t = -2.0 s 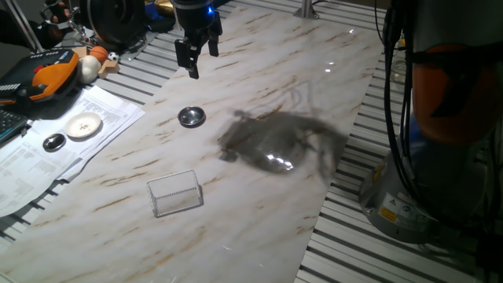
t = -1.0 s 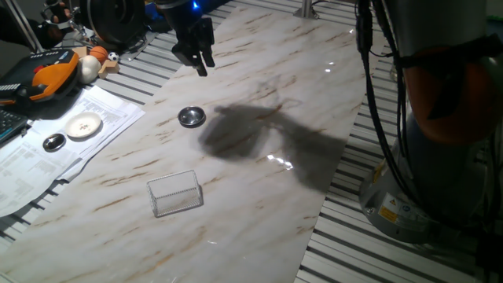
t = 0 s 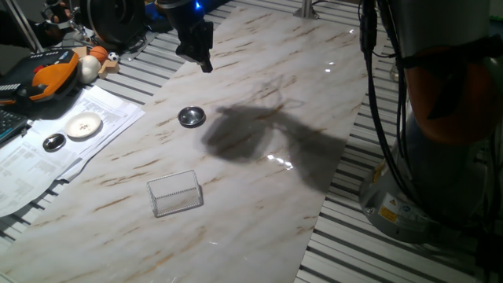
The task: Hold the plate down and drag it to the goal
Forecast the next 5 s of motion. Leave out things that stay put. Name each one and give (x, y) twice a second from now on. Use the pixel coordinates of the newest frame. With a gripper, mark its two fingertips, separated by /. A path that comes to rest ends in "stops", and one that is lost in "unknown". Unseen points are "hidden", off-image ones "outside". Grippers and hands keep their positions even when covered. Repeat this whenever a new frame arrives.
gripper: (207, 70)/(207, 70) (207, 70)/(207, 70) (207, 70)/(207, 70) (199, 74)/(199, 74) (187, 82)/(187, 82) (182, 91)/(182, 91) (182, 92)/(182, 92) (182, 93)/(182, 93) (184, 106)/(184, 106) (187, 109)/(187, 109) (187, 109)/(187, 109)

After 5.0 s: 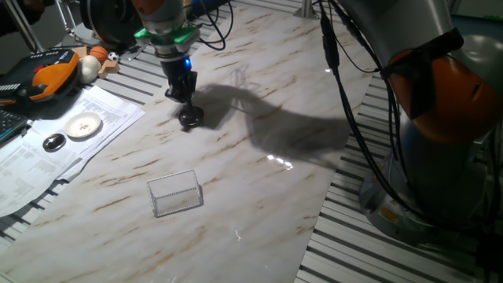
small round metal plate: (192, 116) (192, 116) (192, 116) (192, 116) (192, 116) (192, 116) (191, 116) (190, 117) (189, 121) (187, 127) (186, 129)
gripper: (187, 109)/(187, 109) (187, 109)/(187, 109) (187, 109)/(187, 109) (187, 109)/(187, 109) (188, 109)/(188, 109) (187, 112)/(187, 112) (188, 118)/(188, 118) (187, 123)/(187, 123) (185, 128)/(185, 128) (182, 133)/(182, 133) (181, 136)/(181, 136)

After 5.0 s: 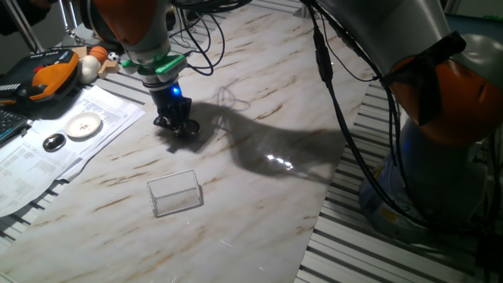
small round metal plate: (186, 129) (186, 130) (186, 130) (186, 130) (185, 132) (185, 134) (185, 136) (183, 140) (182, 145) (179, 152) (177, 157)
gripper: (181, 136)/(181, 136) (181, 136)/(181, 136) (183, 135)/(183, 135) (182, 137)/(182, 137) (181, 140)/(181, 140) (181, 143)/(181, 143) (179, 143)/(179, 143) (178, 145)/(178, 145) (177, 150)/(177, 150) (176, 157)/(176, 157) (174, 162)/(174, 162)

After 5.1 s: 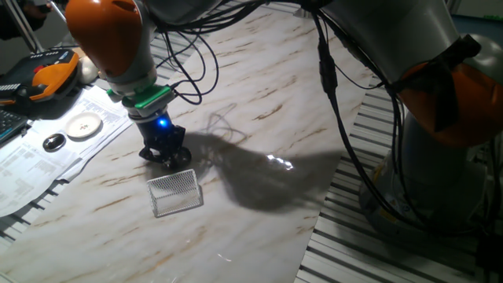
small round metal plate: (177, 158) (176, 162) (175, 164) (175, 164) (176, 164) (176, 164) (176, 165) (178, 169) stops
gripper: (173, 164)/(173, 164) (172, 169)/(172, 169) (171, 171)/(171, 171) (171, 164)/(171, 164) (170, 144)/(170, 144) (172, 143)/(172, 143) (173, 149)/(173, 149) (173, 155)/(173, 155) (171, 159)/(171, 159) (172, 144)/(172, 144) (173, 144)/(173, 144)

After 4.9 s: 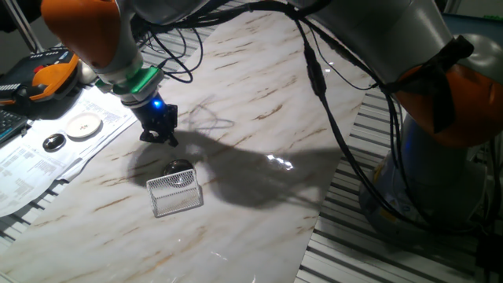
small round metal plate: (179, 171) (179, 171) (179, 171) (179, 171) (178, 174) (175, 180) (172, 186) (171, 190) (169, 192) (169, 195) (169, 200)
gripper: (173, 144)/(173, 144) (173, 144)/(173, 144) (174, 145)/(174, 145) (179, 152)/(179, 152) (182, 157)/(182, 157) (180, 163)/(180, 163) (178, 169)/(178, 169) (176, 175)/(176, 175) (175, 175)/(175, 175) (172, 178)/(172, 178) (171, 182)/(171, 182)

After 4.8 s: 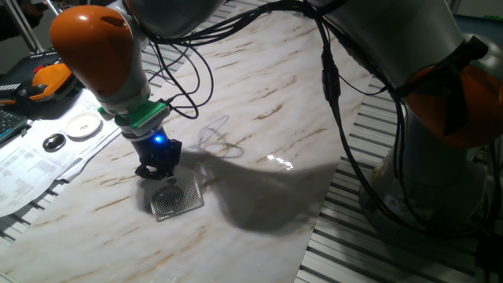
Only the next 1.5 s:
gripper: (171, 181)/(171, 181) (171, 176)/(171, 176) (171, 151)/(171, 151) (180, 131)/(180, 131)

